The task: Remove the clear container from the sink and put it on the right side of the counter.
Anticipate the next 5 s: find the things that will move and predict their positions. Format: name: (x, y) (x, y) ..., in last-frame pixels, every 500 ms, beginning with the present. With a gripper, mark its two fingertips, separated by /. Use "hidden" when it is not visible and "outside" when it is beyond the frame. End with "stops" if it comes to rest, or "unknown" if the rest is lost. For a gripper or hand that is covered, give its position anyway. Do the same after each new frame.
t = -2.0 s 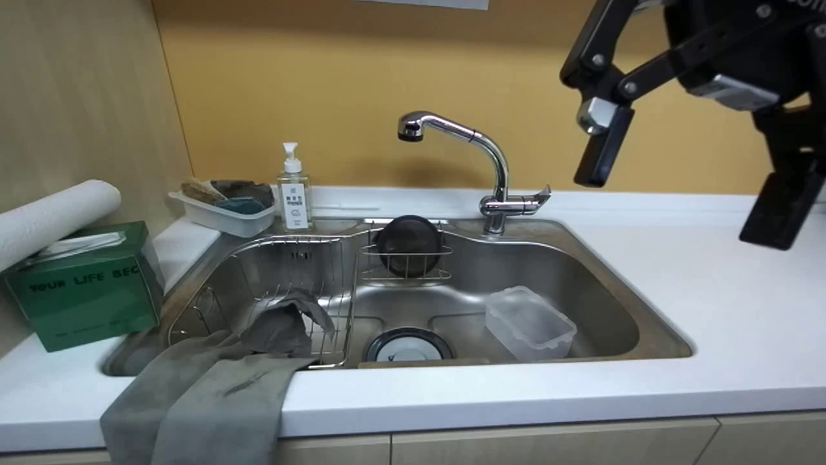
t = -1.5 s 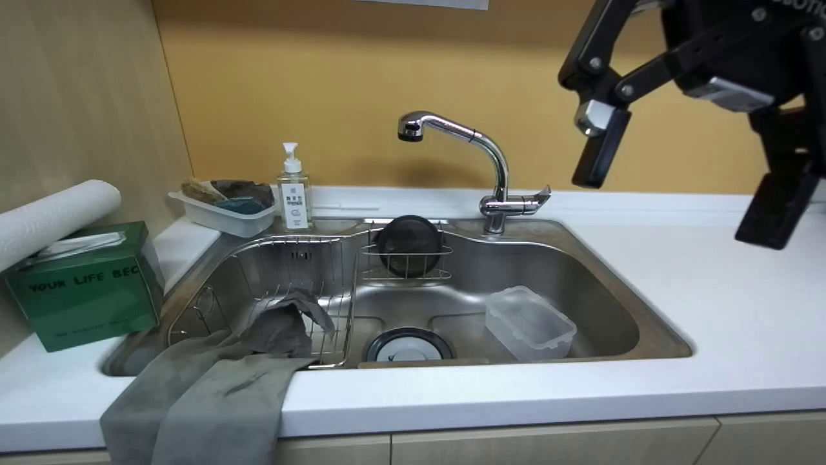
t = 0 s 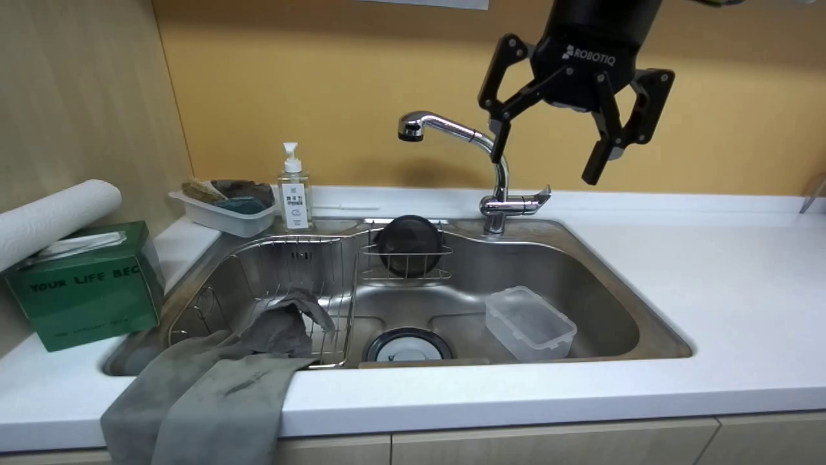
gripper: (584, 175)/(499, 157) (593, 195)/(527, 186) (554, 209)/(499, 210) (554, 216)/(501, 218) (566, 242)/(522, 248) (550, 261)/(513, 269) (549, 265)/(512, 273) (540, 292)/(504, 299) (538, 312)/(503, 318) (537, 321)/(502, 327) (516, 328)/(497, 332)

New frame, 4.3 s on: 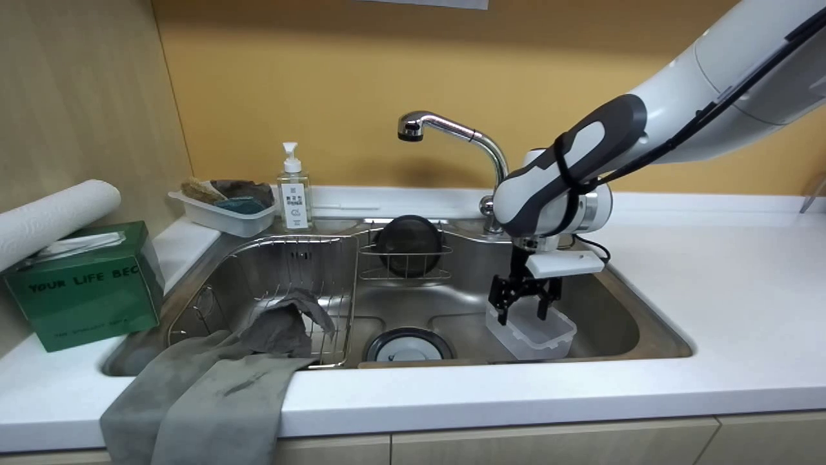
clear plastic container: (530, 323) (528, 324) (525, 325) (520, 325) (514, 313) (560, 282) (606, 252) (660, 238) (670, 261) (658, 263) (660, 263)
gripper: (539, 318)/(504, 324) (527, 325)/(500, 330) (508, 331)/(500, 333) (501, 330)/(500, 331) (496, 312)/(494, 312) (514, 294)/(512, 295) (573, 252)/(572, 253) (635, 224)/(633, 225) (643, 247)/(641, 247) (629, 248)/(627, 247) (634, 249)/(632, 248)

